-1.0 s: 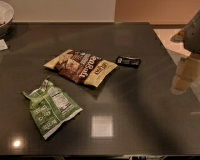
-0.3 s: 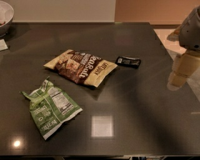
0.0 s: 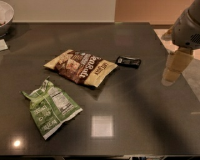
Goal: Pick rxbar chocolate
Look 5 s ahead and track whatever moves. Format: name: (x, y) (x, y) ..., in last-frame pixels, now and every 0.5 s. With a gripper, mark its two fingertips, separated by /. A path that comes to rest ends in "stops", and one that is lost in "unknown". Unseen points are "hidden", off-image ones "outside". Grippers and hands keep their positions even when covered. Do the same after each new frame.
black chocolate RXBAR: (128, 62) (128, 62) (128, 62) (128, 62) (128, 62) (128, 62) (128, 62) (128, 61) (128, 58) (129, 53) (129, 48)
robot gripper: (166, 83)/(162, 38) (157, 76)/(155, 38) (147, 71)/(148, 38) (140, 68)/(143, 42) (135, 68)/(140, 46) (132, 68)/(136, 49) (129, 68)/(133, 52) (129, 65)/(131, 55) (130, 62)/(132, 53) (131, 57)/(132, 48) (132, 52)/(133, 43)

